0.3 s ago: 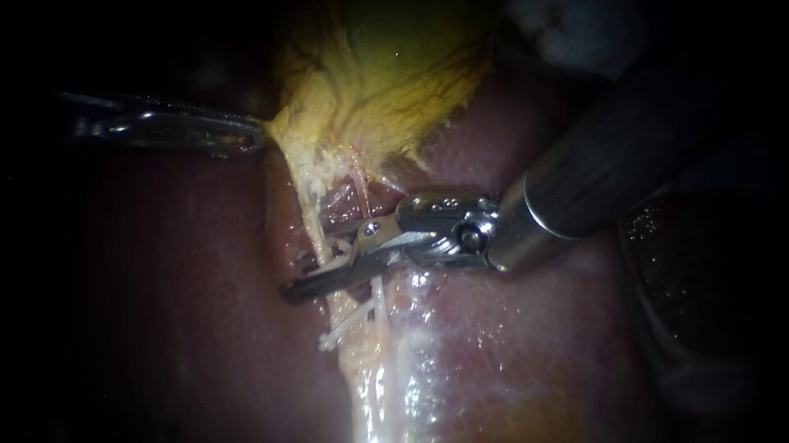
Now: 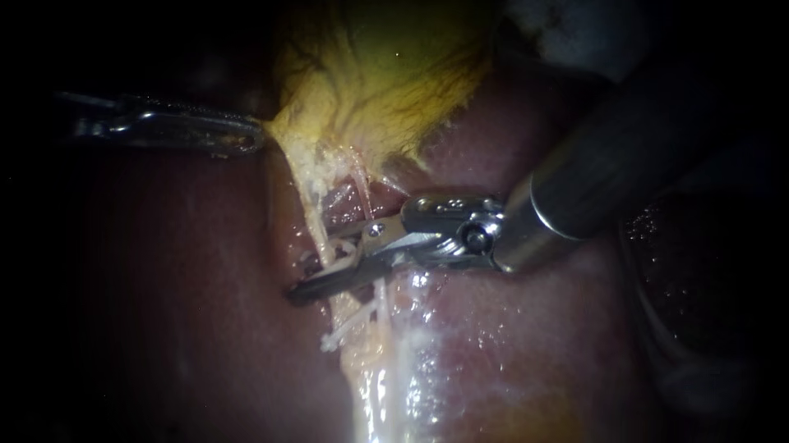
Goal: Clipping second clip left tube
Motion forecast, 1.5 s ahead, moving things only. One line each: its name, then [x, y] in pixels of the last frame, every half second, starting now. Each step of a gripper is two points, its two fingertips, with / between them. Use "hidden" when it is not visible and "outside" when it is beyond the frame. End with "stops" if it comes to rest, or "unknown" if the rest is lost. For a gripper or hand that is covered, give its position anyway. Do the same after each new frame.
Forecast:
white surgical clip: [330, 267] [345, 281] [336, 297] [327, 313]
right gripper: [291, 297]/[302, 265] [313, 319]/[313, 268] [308, 334]/[304, 293] [303, 348]/[296, 319]

